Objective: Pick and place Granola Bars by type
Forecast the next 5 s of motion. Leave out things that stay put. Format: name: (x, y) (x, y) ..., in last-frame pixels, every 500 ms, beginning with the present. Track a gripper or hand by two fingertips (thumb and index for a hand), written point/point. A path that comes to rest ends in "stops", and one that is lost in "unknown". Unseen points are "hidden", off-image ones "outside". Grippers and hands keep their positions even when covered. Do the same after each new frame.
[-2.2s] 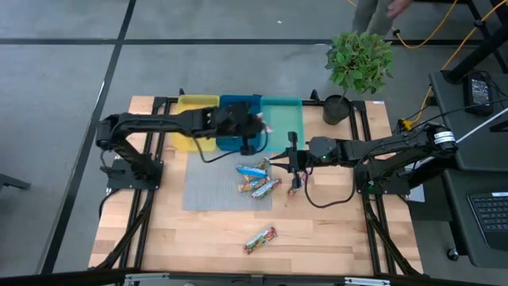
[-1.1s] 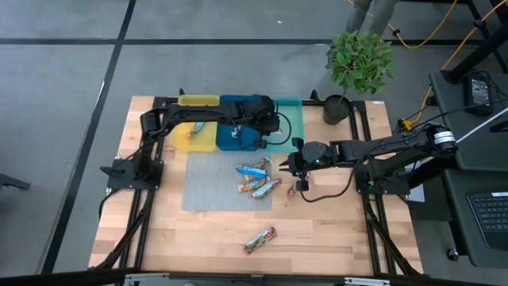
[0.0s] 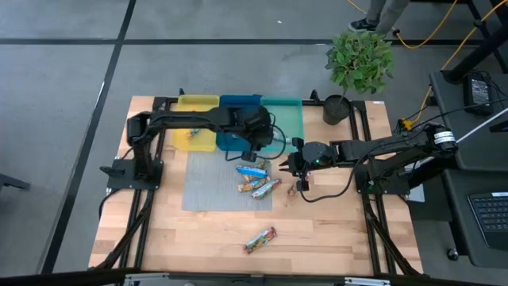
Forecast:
blue granola bar: (252, 171) (252, 171) (252, 171) (252, 171) (252, 171) (252, 171) (252, 172) (251, 173) (246, 168) (243, 152) (242, 130)
robot's left gripper: (267, 141)/(265, 146) (243, 166)/(241, 170) (237, 175)/(235, 179) (243, 167)/(241, 173) (248, 167)/(244, 177) (250, 170)/(246, 180) (249, 172)/(246, 178) (246, 174)/(246, 175) (241, 170)/(240, 171) (235, 162)/(234, 163) (235, 130)/(235, 131)

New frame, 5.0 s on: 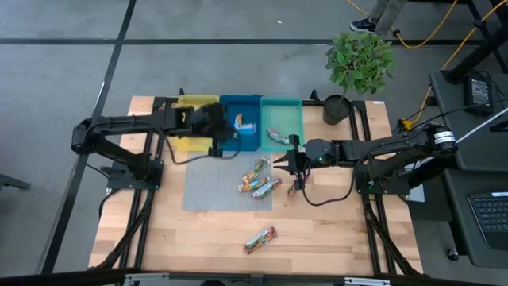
blue granola bar: (242, 130) (240, 109) (241, 110) (243, 117) (243, 123) (243, 127) stops
human hand: outside outside outside outside outside (222, 21)/(226, 27) (106, 53)/(108, 63) outside outside outside outside
robot's left gripper: (235, 130)/(235, 131) (230, 109)/(230, 110) (238, 112)/(238, 113) (240, 117)/(240, 118) (240, 116)/(240, 119) (241, 123)/(241, 127) (223, 158)/(221, 161) (212, 175)/(211, 178) (205, 173)/(204, 177) (202, 168)/(202, 172) (200, 172)/(199, 175)

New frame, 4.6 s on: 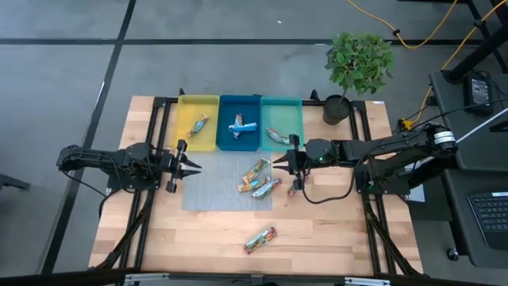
red and light blue granola bar: (298, 184) (298, 184) (298, 184) (298, 184) (298, 184) (298, 184) (298, 184) (297, 183) (296, 182) (294, 182) (285, 179)
robot's right gripper: (273, 167)/(273, 163) (276, 169)/(276, 165) (276, 169)/(276, 165) (277, 166)/(277, 162) (294, 169)/(295, 156) (302, 190)/(300, 175) (303, 191)/(301, 176) (294, 188)/(293, 179) (293, 182)/(293, 182) (292, 182)/(292, 182) (284, 182)/(284, 181)

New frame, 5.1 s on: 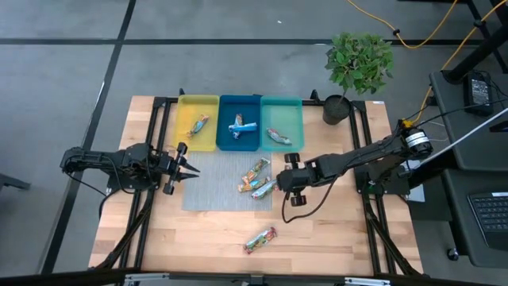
red and light blue granola bar: (283, 178) (274, 163) (275, 128) (284, 96) (285, 94) (281, 104) (278, 110) (278, 113) hidden hidden (277, 118)
robot's right gripper: (283, 182)/(283, 182) (278, 171)/(278, 171) (274, 132)/(274, 132) (289, 97)/(289, 97) (289, 94)/(289, 94) (280, 109)/(280, 109) (278, 113)/(278, 113) (277, 116)/(279, 112) (273, 125)/(275, 120) (268, 165)/(268, 159) (271, 200)/(270, 195)

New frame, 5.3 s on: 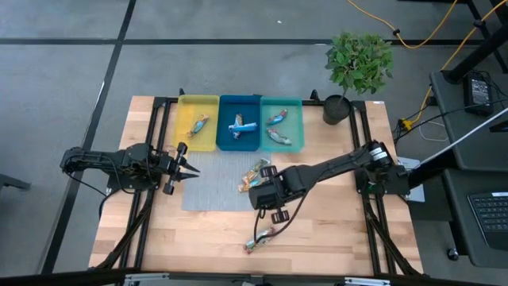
red and silver granola bar: hidden (266, 188) (266, 188) (267, 188) (270, 190) (276, 186) (283, 176) (285, 152) (284, 131) (284, 120) (283, 125)
robot's right gripper: (268, 201)/(266, 195) (276, 198)/(273, 185) (275, 192)/(273, 180) (275, 192)/(273, 181) (276, 188)/(276, 187) (291, 187)/(291, 186) (292, 175)/(292, 175) (293, 158)/(293, 157) (296, 119)/(296, 118) (291, 118)/(292, 117) (292, 128)/(293, 127)

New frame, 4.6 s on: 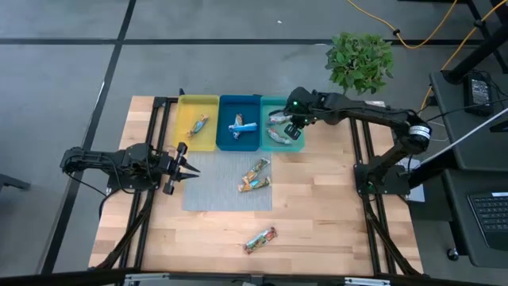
robot's right gripper: (292, 121)/(293, 120) (291, 128)/(292, 127) (289, 128)/(290, 127) (288, 128)/(290, 127) (286, 133)/(287, 131) (274, 143)/(277, 134) (267, 164)/(267, 153) (265, 185)/(263, 173) (271, 212)/(265, 199) (265, 228)/(259, 216) (263, 230)/(256, 221)

